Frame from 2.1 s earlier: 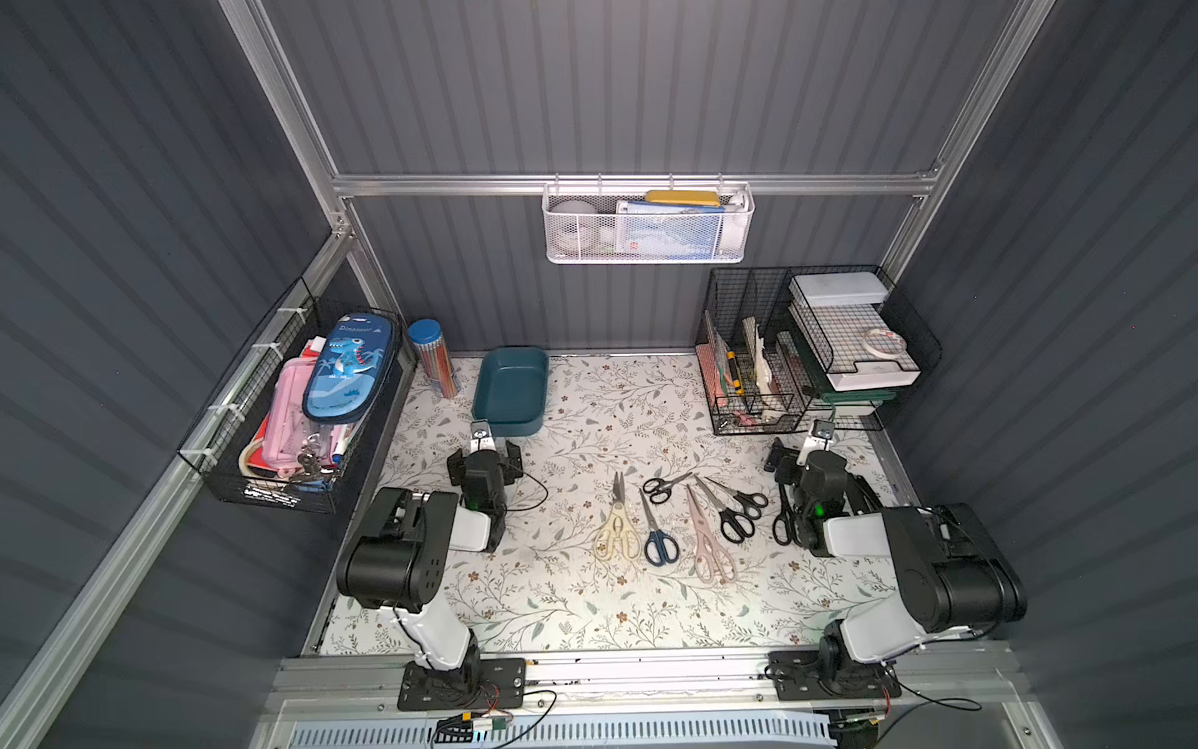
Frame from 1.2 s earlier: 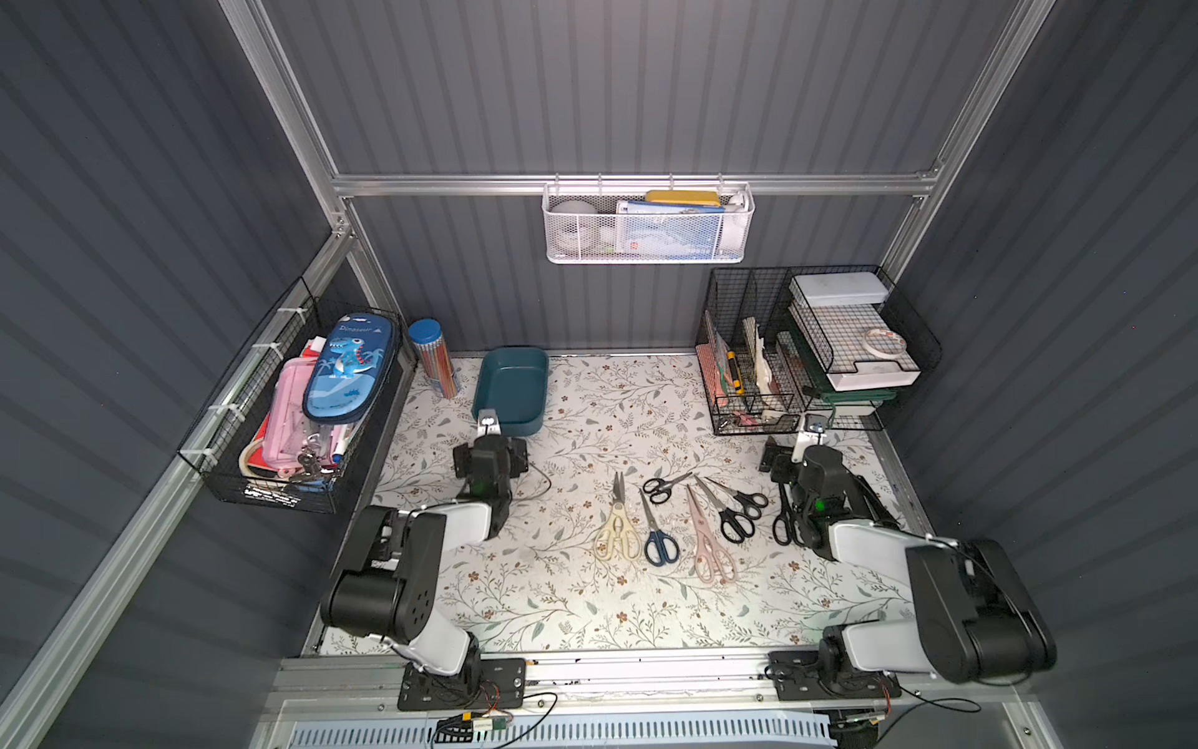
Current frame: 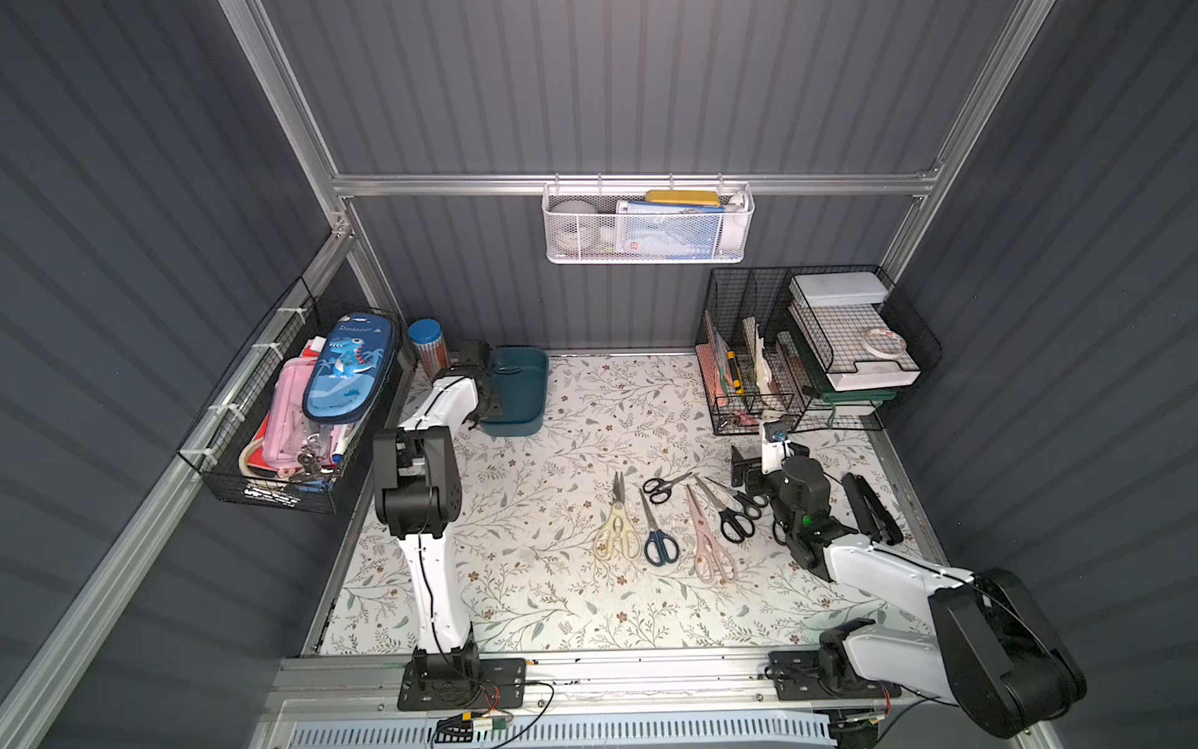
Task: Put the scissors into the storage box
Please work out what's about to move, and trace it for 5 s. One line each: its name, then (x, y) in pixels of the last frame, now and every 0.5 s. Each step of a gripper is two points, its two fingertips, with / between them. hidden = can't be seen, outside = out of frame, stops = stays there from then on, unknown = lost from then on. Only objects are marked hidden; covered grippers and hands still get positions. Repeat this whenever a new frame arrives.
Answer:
teal storage box: (513, 389) (514, 397) (522, 438) (535, 492) stops
left gripper: (477, 410)/(498, 408) (480, 421)/(493, 419) (484, 464)/(497, 464) (494, 531)/(509, 531) (491, 537)/(507, 537) (521, 519)/(553, 513) (587, 530)/(626, 529) (595, 540)/(635, 540) (602, 542)/(629, 542) (606, 535)/(623, 535) (602, 502)/(618, 502)
right gripper: (736, 448)/(790, 444) (738, 448)/(793, 445) (746, 449)/(804, 449) (741, 449)/(799, 447) (740, 449)/(796, 446) (729, 448)/(785, 444) (709, 472)/(755, 466) (715, 494)/(752, 492) (715, 495)/(754, 493) (724, 497)/(762, 497) (721, 506)/(760, 503)

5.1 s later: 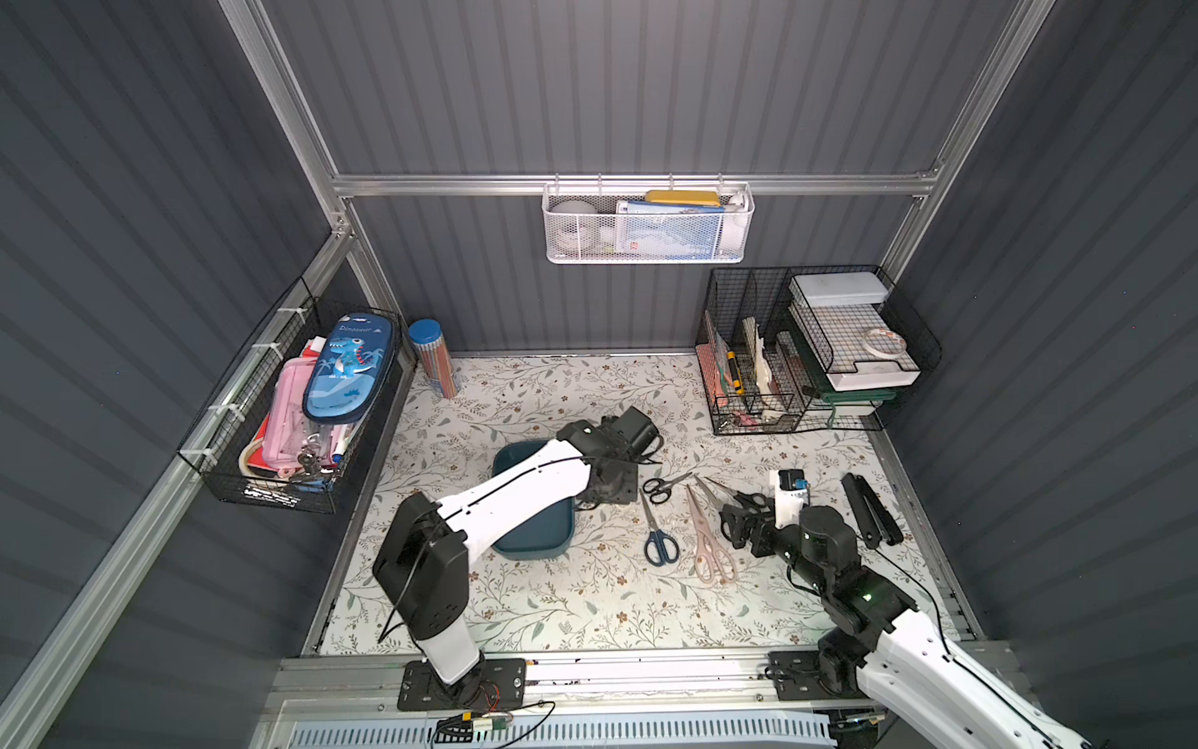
cream-handled scissors: hidden (550, 489) (538, 509) (541, 509) (541, 515) (541, 515) (541, 515) hidden hidden hidden (541, 515)
blue-handled scissors: (657, 536) (657, 536) (657, 536) (657, 536) (657, 536) (657, 536) (657, 536) (656, 535) (648, 530) (632, 516) (610, 485)
left gripper: (601, 498)/(618, 498) (544, 509)/(560, 509) (534, 528)/(551, 528) (535, 526)/(552, 526) (528, 520)/(564, 520) (585, 523)/(625, 524) (634, 532)/(677, 534) (641, 538)/(676, 539) (640, 538)/(660, 538) (627, 525)/(644, 526) (607, 499)/(624, 501)

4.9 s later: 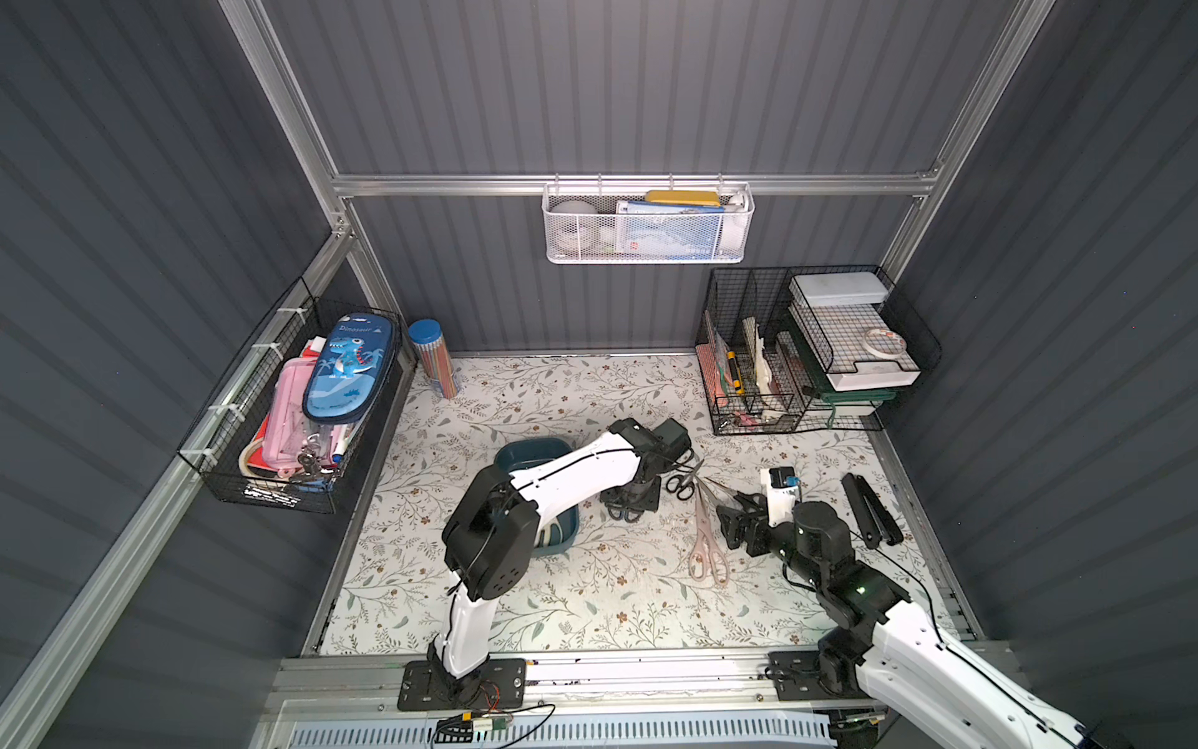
blue-handled scissors: (623, 492) (563, 477) (524, 506) (522, 511) (522, 511) hidden hidden hidden hidden hidden hidden
left gripper: (622, 506)/(638, 507) (559, 493)/(575, 495) (516, 519)/(534, 521) (512, 517)/(539, 519) (516, 504)/(554, 506) (610, 507)/(652, 513) (645, 490)/(683, 498) (658, 473)/(690, 481) (666, 479)/(694, 488) (675, 487)/(692, 494) (677, 486)/(690, 492)
right gripper: (717, 507)/(754, 502) (715, 508)/(752, 502) (713, 509)/(750, 502) (713, 509)/(749, 502) (719, 504)/(758, 498) (766, 480)/(816, 483) (756, 491)/(805, 478) (732, 509)/(777, 476) stops

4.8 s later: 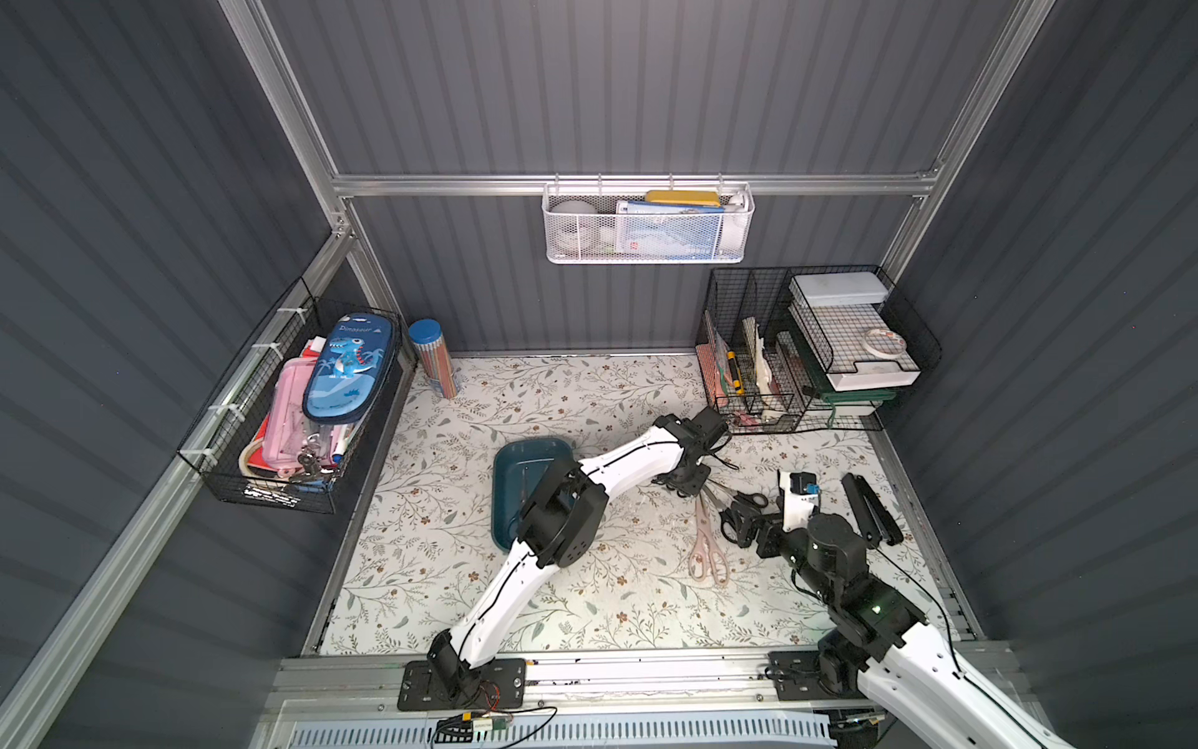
teal storage box: (535, 496) (535, 496) (535, 496) (535, 496) (535, 496) (535, 496) (535, 496) (535, 496) (535, 496) (558, 493) (580, 491)
cream-handled scissors: hidden hidden hidden (547, 513) (547, 513) (547, 513) (547, 513) (547, 513) (547, 513) (569, 510) (593, 508)
blue-handled scissors: hidden hidden hidden (522, 511) (522, 511) (522, 511) (522, 511) (522, 511) (522, 511) (545, 508) (567, 506)
small black scissors: (683, 479) (682, 477) hidden (545, 507) (548, 509) (548, 509) (548, 509) (548, 509) (548, 509) (571, 506) (593, 504)
left gripper: (678, 487)/(691, 492) (676, 484)/(689, 490) (621, 470)/(635, 474) (549, 490)/(564, 491) (535, 511)/(561, 512) (535, 484)/(566, 486) (501, 487)/(529, 483) (483, 501)/(510, 496) (490, 504)/(509, 502) (513, 501)/(528, 499) (535, 498)/(548, 497)
right gripper: (732, 509)/(777, 476) (729, 508)/(774, 478) (724, 507)/(767, 491) (721, 507)/(760, 502) (721, 507)/(760, 502) (717, 507)/(749, 498) (706, 529)/(737, 524) (710, 558)/(745, 559) (714, 568)/(745, 571) (709, 564)/(728, 568) (702, 550)/(717, 554)

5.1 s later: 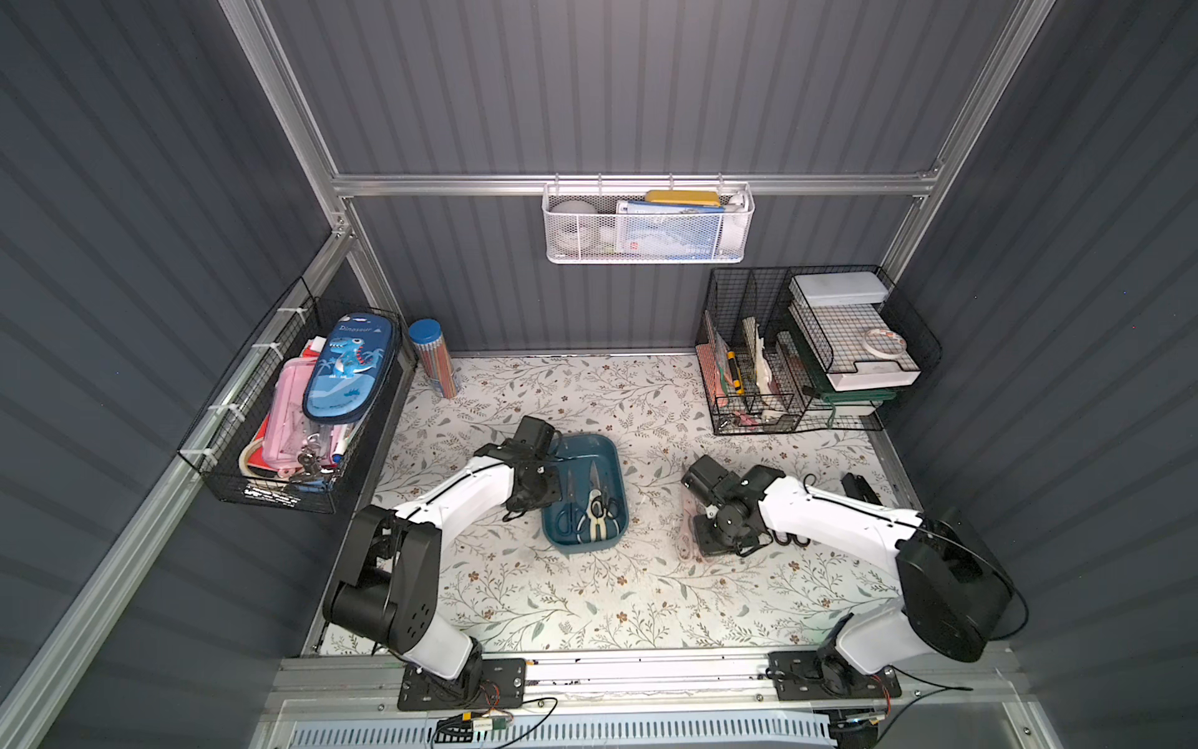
pink scissors: (689, 522) (640, 466) (600, 484) (588, 500) (579, 503) stops
large black-handled scissors: hidden (726, 515) (726, 515) (726, 515) (726, 515) (726, 515) (726, 515) (726, 515) (719, 515) (691, 488) (635, 463)
left gripper: (539, 498)/(552, 496) (545, 494)/(558, 492) (545, 487)/(560, 486) (507, 470)/(535, 472) (534, 503)/(550, 521) (546, 516)/(555, 542) (555, 518)/(559, 547) stops
right gripper: (700, 547)/(715, 551) (661, 493)/(674, 500) (620, 497)/(635, 503) (601, 513)/(625, 517) (654, 462)/(676, 472) (716, 491)/(750, 498) (736, 513)/(771, 517) (726, 522)/(756, 524) (711, 524)/(728, 526) (685, 498)/(702, 500) (642, 474)/(659, 476)

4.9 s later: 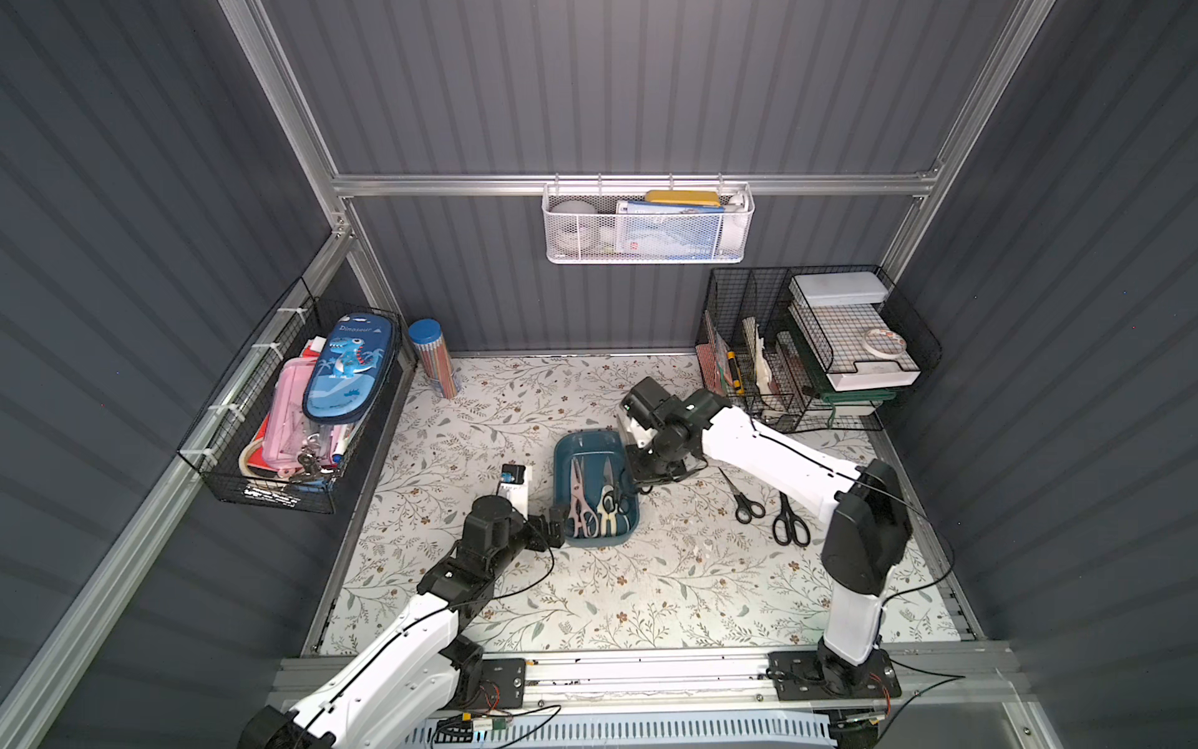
large black-handled scissors: (638, 461) (623, 471) (608, 481) (593, 491) stops
medium black-handled scissors: (743, 500) (743, 500) (743, 500) (743, 500) (742, 499) (742, 497) (721, 491) (640, 477) (610, 486) stops
left gripper: (558, 511)/(562, 539) (566, 521)/(577, 543) (574, 530)/(593, 547) (582, 539)/(608, 551) (581, 535)/(605, 545) (581, 531)/(603, 540) (577, 526)/(597, 536) (561, 528)/(580, 531) (558, 530)/(577, 530) (564, 528)/(584, 528) (570, 528)/(590, 530)
right gripper: (635, 474)/(650, 476) (671, 477)/(694, 480) (707, 480)/(739, 484) (743, 483)/(784, 489) (740, 490)/(773, 494) (736, 498)/(761, 500) (714, 498)/(731, 500) (634, 490)/(649, 492) (601, 498)/(619, 498) (620, 471)/(649, 474) (751, 497)/(787, 506)

